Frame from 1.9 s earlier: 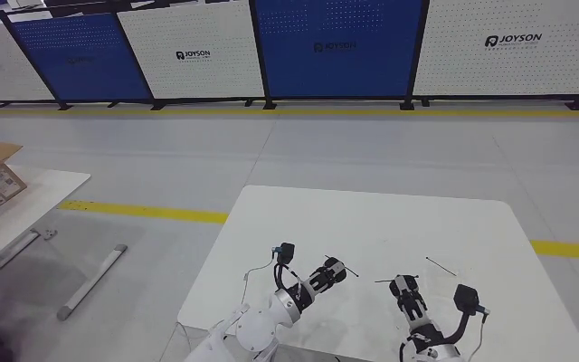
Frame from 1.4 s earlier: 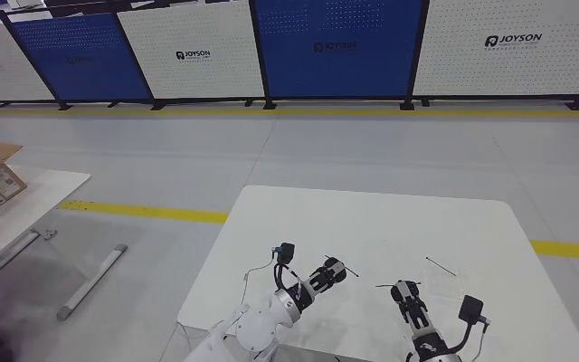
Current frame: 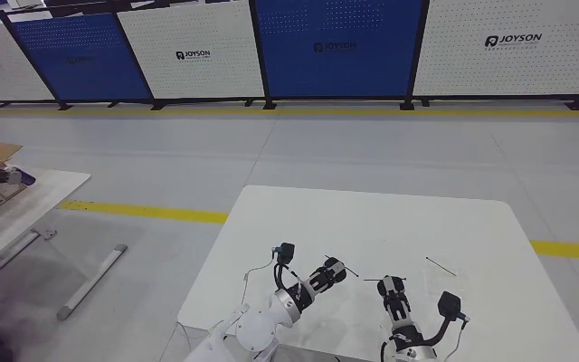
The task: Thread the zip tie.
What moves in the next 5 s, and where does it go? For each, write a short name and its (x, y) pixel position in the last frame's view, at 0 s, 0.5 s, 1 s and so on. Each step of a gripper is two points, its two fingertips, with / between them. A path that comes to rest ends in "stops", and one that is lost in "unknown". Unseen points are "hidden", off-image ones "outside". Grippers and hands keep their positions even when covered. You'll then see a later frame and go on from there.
black zip tie: (385, 280) (384, 278) (383, 277) (379, 276) (377, 276) (376, 276) (374, 275) (372, 275) stops
blue spray can: (23, 176) (26, 187) (29, 195) stops
robot's right gripper: (385, 276)/(385, 276) (385, 273)/(385, 273) (384, 273)/(384, 273) (380, 272)/(380, 273) (378, 273)/(378, 273) (377, 273)/(377, 274) (376, 272)/(376, 272) (371, 271)/(371, 272) stops

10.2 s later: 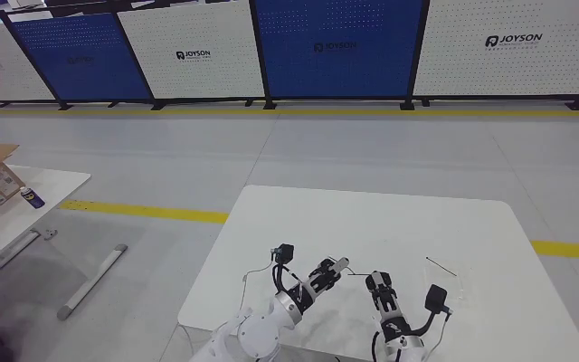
black zip tie: (341, 264) (338, 267) (340, 268) (340, 268) (338, 267) (337, 266) (337, 266) (335, 263) (330, 257) (326, 250) (322, 245)
black zip tie: (368, 274) (367, 274) (368, 274) (367, 273) (365, 274) (365, 274) (365, 274) (364, 271) (361, 262) (357, 252) (353, 245)
robot's left gripper: (336, 264)/(349, 258) (347, 265)/(349, 264) (351, 268)/(351, 268) (351, 268)/(352, 268) (342, 263)/(347, 262) (337, 267)/(351, 265) (343, 265)/(344, 265) (342, 264)/(343, 264) (346, 265)/(346, 265) (331, 244)/(331, 243) (326, 239)/(326, 239)
robot's right gripper: (373, 271)/(373, 272) (372, 271)/(372, 271) (373, 271)/(373, 271) (371, 269)/(371, 269) (371, 270)/(371, 270) (369, 270)/(369, 271) (370, 271)/(371, 271) (371, 271)/(371, 271) (367, 270)/(367, 271) (370, 264)/(374, 282) (368, 265)/(380, 286)

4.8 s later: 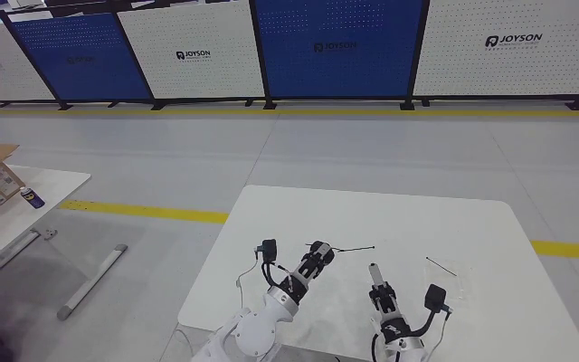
black zip tie: (324, 247) (319, 241) (318, 238) (321, 240) (326, 243) (329, 245) (333, 248) (339, 254) (341, 256) stops
black zip tie: (356, 249) (350, 238) (349, 233) (351, 235) (356, 240) (359, 243) (364, 246) (372, 252) (373, 255) (374, 258) (375, 260)
robot's left gripper: (329, 242)/(329, 242) (322, 235)/(322, 234) (321, 234)/(321, 233) (323, 235)/(323, 235) (328, 239)/(328, 239) (332, 241)/(332, 240) (336, 243)/(336, 243) (345, 249)/(345, 249) (345, 251)/(345, 251) stops
robot's right gripper: (371, 265)/(378, 288) (346, 276)/(374, 286) (344, 277)/(377, 280) (342, 286)/(377, 280) (348, 276)/(386, 277) (345, 276)/(388, 276) (347, 274)/(388, 275) (346, 268)/(371, 268) (348, 266)/(365, 265) stops

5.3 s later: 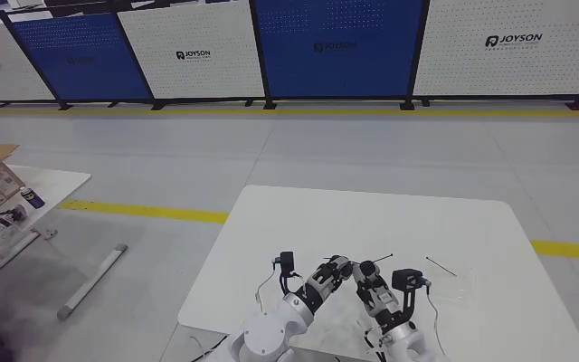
black zip tie: (344, 260) (344, 261) (344, 261) (344, 258) (342, 256) (340, 253) (337, 249) (324, 243) (311, 237) (308, 236) (301, 235)
black zip tie: (375, 261) (369, 262) (370, 260) (365, 260) (360, 261) (353, 262) (345, 262) (335, 254) (324, 247) (320, 246) (312, 245)
robot's left gripper: (347, 255)/(347, 255) (347, 256)/(347, 256) (348, 256)/(348, 255) (348, 253)/(348, 253) (348, 250)/(348, 250) (347, 244)/(347, 244) (346, 243)/(346, 243) (341, 240)/(341, 240) (312, 232)/(312, 232) (312, 235)/(312, 235) (299, 226)/(298, 225)
robot's right gripper: (350, 264)/(362, 263) (354, 264)/(360, 263) (356, 264)/(357, 264) (354, 265)/(354, 265) (351, 267)/(351, 267) (349, 268)/(349, 268) (347, 268)/(348, 268) (344, 269)/(353, 267) (401, 270)/(429, 273) (403, 270)/(430, 274) (478, 250)/(481, 272)

